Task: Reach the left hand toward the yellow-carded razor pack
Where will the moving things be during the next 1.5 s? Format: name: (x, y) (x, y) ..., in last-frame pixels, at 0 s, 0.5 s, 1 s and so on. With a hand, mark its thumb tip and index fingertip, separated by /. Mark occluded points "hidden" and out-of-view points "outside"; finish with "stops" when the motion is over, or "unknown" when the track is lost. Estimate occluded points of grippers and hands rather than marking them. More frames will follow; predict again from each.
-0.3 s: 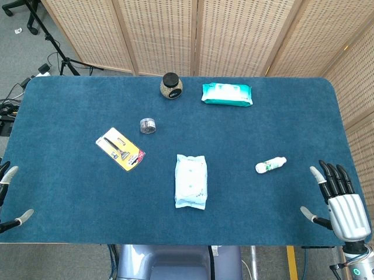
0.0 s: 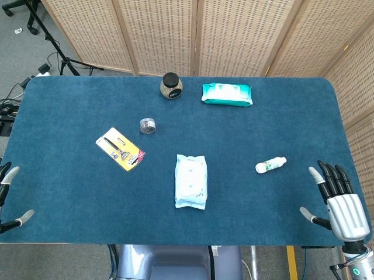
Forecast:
left robot hand: (33, 211)/(18, 168) (41, 197)/(27, 154) (75, 158)/(79, 129) (111, 140)/(118, 119)
right robot hand: (302, 209)/(310, 169) (301, 208)/(310, 168) (302, 205)/(312, 164) (301, 202)/(310, 161)

